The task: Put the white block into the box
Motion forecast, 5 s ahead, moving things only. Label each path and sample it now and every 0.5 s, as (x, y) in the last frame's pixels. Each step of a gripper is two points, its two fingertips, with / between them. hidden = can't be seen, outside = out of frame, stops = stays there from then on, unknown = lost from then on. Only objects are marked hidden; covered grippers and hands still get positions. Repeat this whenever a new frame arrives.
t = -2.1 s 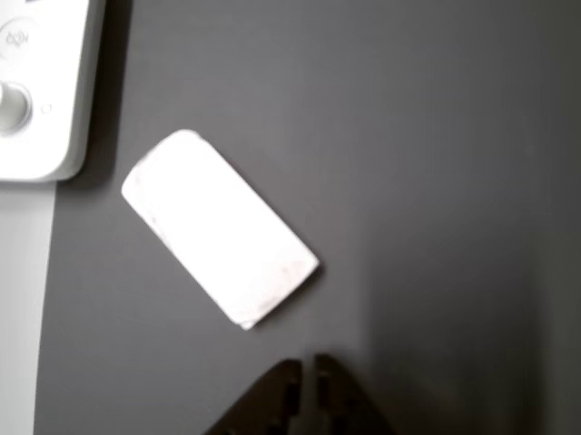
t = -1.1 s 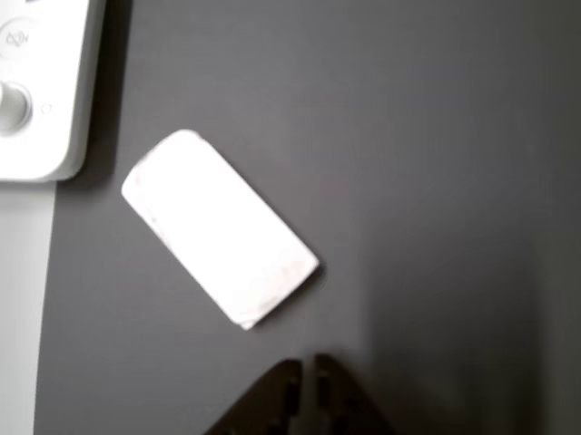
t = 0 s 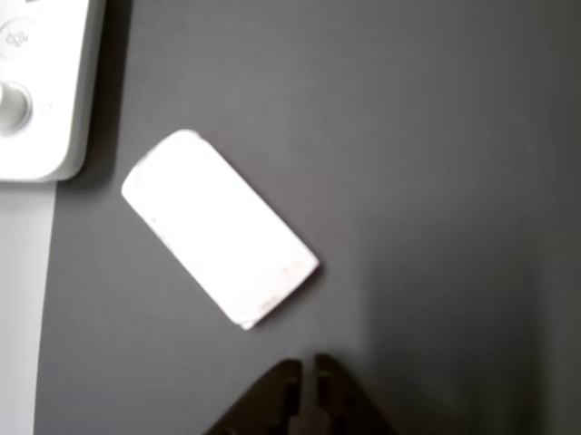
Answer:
white block: (219, 228) (217, 211) (215, 183) (241, 155) (274, 240) (275, 263) (276, 286) (278, 285) (271, 282) (252, 287) (225, 312)
black gripper: (293, 362)/(322, 356) (294, 362)/(323, 356) (294, 362)/(323, 356) (294, 362)/(323, 356) (295, 364)/(324, 359) (295, 363)/(324, 358) (294, 362)/(323, 358) (249, 359)/(323, 357) (171, 356)/(322, 356) (106, 364)/(323, 355) (110, 364)/(321, 355)

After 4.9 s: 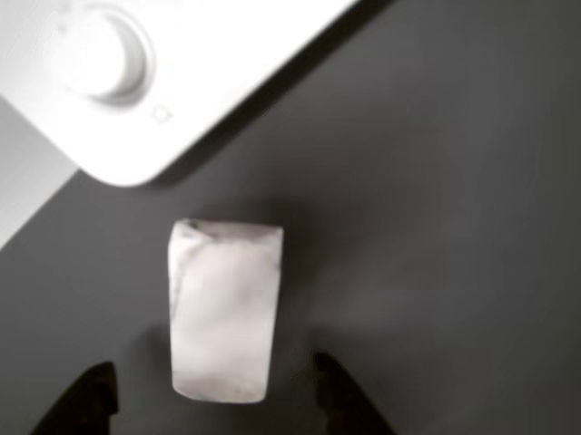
white block: (224, 309) (229, 322) (229, 338) (226, 357) (246, 364) (263, 364) (267, 362) stops
black gripper: (108, 364)/(321, 355) (119, 362)/(321, 355) (133, 359)/(320, 354) (150, 355)/(320, 352) (178, 352)/(324, 353) (197, 352)/(328, 355) (203, 352)/(331, 356) stops

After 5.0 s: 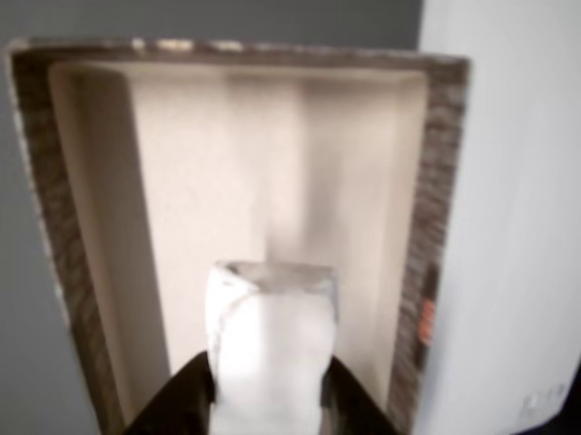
white block: (271, 362) (271, 362) (271, 362) (271, 362) (266, 346) (243, 317) (292, 331) (394, 362) hidden hidden hidden
black gripper: (206, 353)/(332, 358) (206, 353)/(332, 358) (206, 353)/(332, 358) (206, 353)/(332, 358) (182, 354)/(328, 357) (161, 356)/(321, 355) (205, 354)/(322, 356) (246, 356)/(322, 356) (270, 359)/(322, 356) (294, 362)/(323, 356) (294, 362)/(323, 356)

